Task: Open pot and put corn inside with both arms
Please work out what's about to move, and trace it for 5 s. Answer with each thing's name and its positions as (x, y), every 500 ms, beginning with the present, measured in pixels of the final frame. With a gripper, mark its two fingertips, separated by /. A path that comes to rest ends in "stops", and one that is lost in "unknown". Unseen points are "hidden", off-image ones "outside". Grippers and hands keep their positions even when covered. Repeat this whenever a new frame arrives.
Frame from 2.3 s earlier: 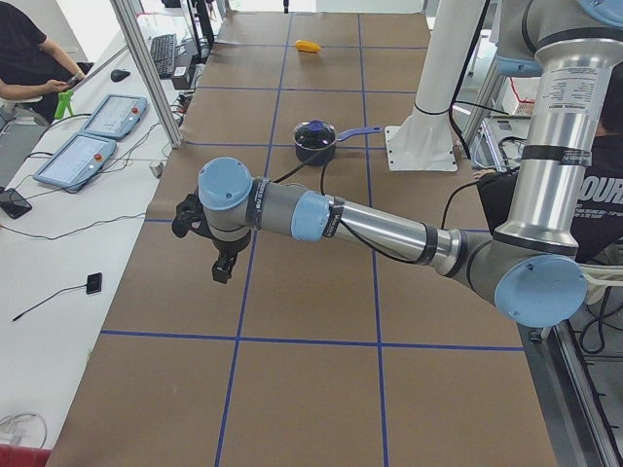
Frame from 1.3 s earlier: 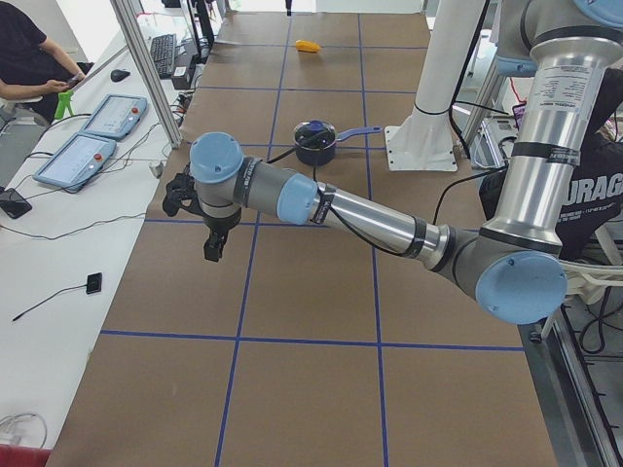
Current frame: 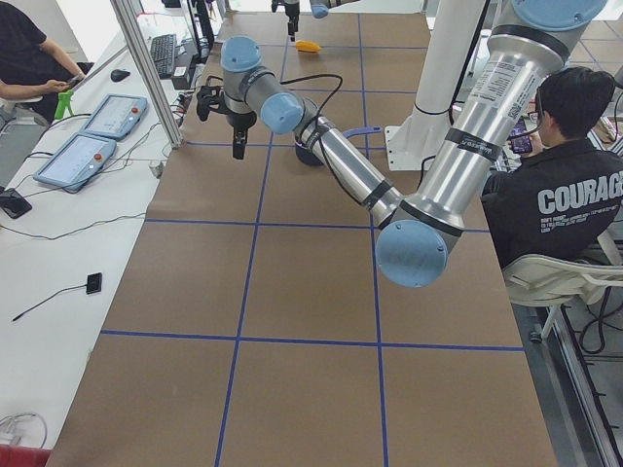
yellow corn cob: (308, 46) (308, 46) (308, 46) (308, 46) (307, 46) (306, 46) (306, 47) (296, 41) (286, 34) (278, 28) (276, 27)
robot's left gripper: (239, 159)/(243, 133) (242, 152)/(246, 126) (245, 147)/(248, 122) (246, 144)/(249, 119) (247, 144)/(250, 119) (247, 143)/(250, 118) (247, 143)/(250, 118) (255, 138)/(256, 114) (275, 131)/(277, 110) (300, 131)/(304, 112) (313, 128)/(318, 111)
robot's right gripper: (294, 42)/(297, 33) (303, 45)/(306, 36) (305, 47)/(308, 38) (304, 50)/(306, 41) (304, 51)/(306, 43) (305, 52)/(307, 45) (305, 52)/(306, 47) (294, 46)/(295, 42) (281, 35)/(283, 31) (275, 32)/(277, 28) (273, 32)/(275, 28)

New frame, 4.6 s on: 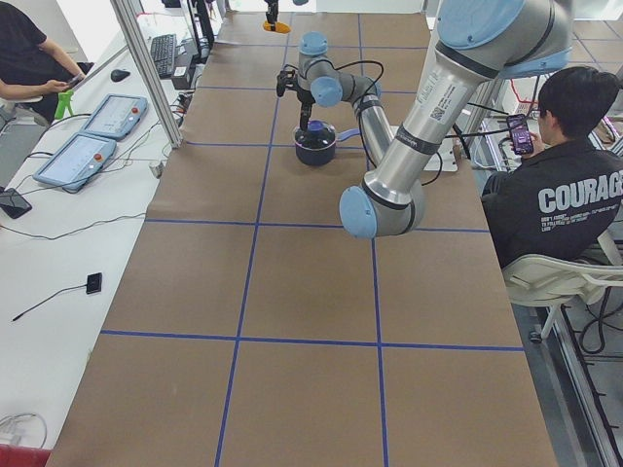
yellow corn cob: (276, 27) (276, 27) (275, 27) (274, 27) (274, 27) (274, 27) (273, 28) (271, 29) (269, 32) (269, 46) (276, 63)
glass lid with blue knob: (314, 134) (314, 134) (314, 134) (314, 134) (314, 134) (314, 134) (314, 133) (313, 132) (311, 134) (306, 155) (302, 185)
robot's left gripper: (303, 131)/(307, 112) (313, 128)/(318, 112) (312, 132)/(317, 116) (313, 134)/(318, 119) (312, 136)/(317, 121) (312, 135)/(317, 122) (313, 135)/(317, 124) (312, 130)/(317, 118) (309, 134)/(314, 122) (302, 155)/(309, 143) (297, 186)/(306, 173)
robot's right gripper: (274, 32)/(276, 28) (273, 32)/(275, 28) (273, 32)/(275, 28) (273, 32)/(275, 28) (273, 32)/(275, 28) (273, 32)/(275, 28) (273, 32)/(275, 28) (272, 32)/(274, 28) (265, 36)/(268, 32) (265, 50)/(270, 46) (271, 67)/(276, 63)

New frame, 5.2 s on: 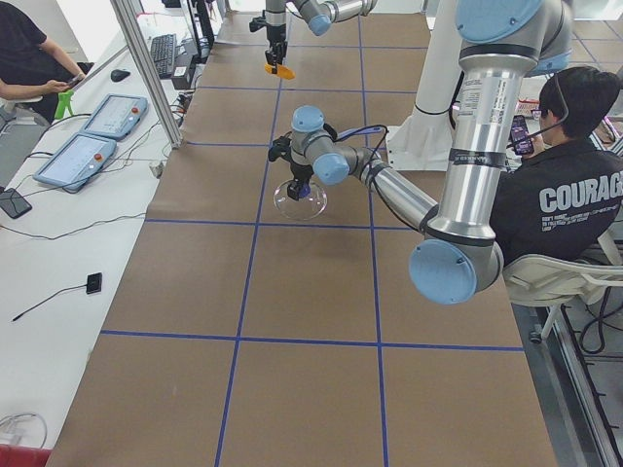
yellow corn cob: (279, 71) (287, 84) (293, 91) (299, 99) (306, 106) (314, 115) (322, 123) (324, 131) (321, 140) stops
glass lid with blue knob: (300, 198) (297, 222) (295, 235) (294, 248) (293, 255) (293, 257) (292, 260) stops
robot's left gripper: (295, 200)/(305, 187) (293, 225)/(302, 212) (290, 240)/(300, 226) (288, 249)/(299, 235) (288, 259)/(298, 245) (287, 262)/(298, 247) stops
robot's right gripper: (276, 75)/(280, 72) (282, 88)/(287, 84) (285, 93)/(290, 89) (293, 102)/(297, 97) (303, 112)/(307, 108) (311, 121)/(315, 116) (321, 130)/(324, 125) (320, 130)/(324, 125) (312, 128)/(317, 122) (306, 125)/(315, 115) (305, 124)/(314, 114)

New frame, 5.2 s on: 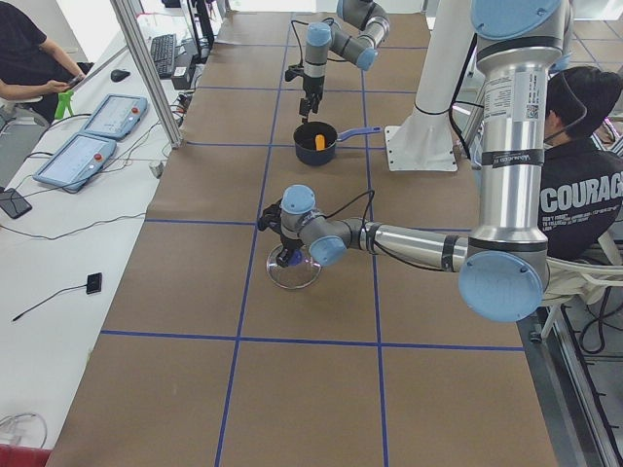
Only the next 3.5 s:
robot's left gripper: (285, 265)/(296, 249) (276, 260)/(290, 238) (257, 255)/(272, 230) (234, 272)/(254, 246) (216, 293)/(238, 264) (198, 306)/(221, 274) (193, 301)/(216, 268) (193, 302)/(216, 269)
robot's right gripper: (305, 124)/(314, 114) (295, 113)/(305, 104) (271, 75)/(278, 68) (270, 44)/(273, 36) (279, 19)/(280, 12) (286, 13)/(287, 6) (296, 9)/(297, 2) (295, 10)/(297, 3)

